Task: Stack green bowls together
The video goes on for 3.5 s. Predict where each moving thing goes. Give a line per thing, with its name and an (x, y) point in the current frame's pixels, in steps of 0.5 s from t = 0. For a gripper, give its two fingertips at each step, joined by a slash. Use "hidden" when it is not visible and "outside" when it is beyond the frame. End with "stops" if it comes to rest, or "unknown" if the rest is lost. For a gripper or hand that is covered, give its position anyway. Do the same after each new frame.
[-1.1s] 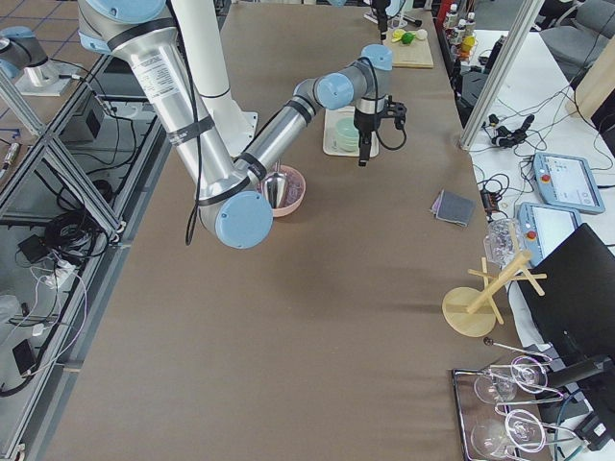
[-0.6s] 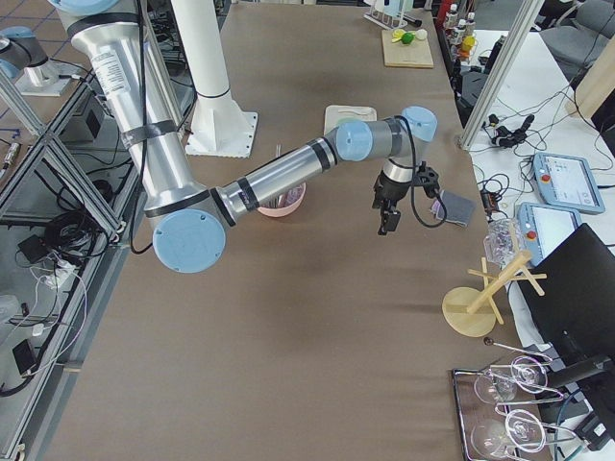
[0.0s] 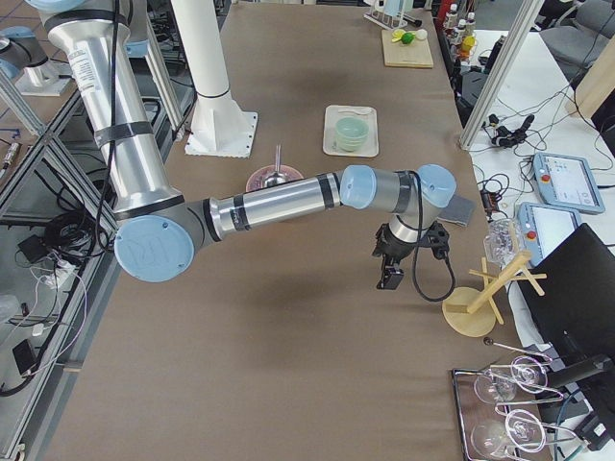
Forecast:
robot's left gripper: outside/(378, 7) outside/(371, 8) outside outside stops
robot's right gripper: (374, 259)/(379, 289) (358, 284)/(360, 316) (357, 286)/(358, 317) (359, 282)/(361, 314) (360, 283)/(361, 315) (357, 290)/(356, 323) stops

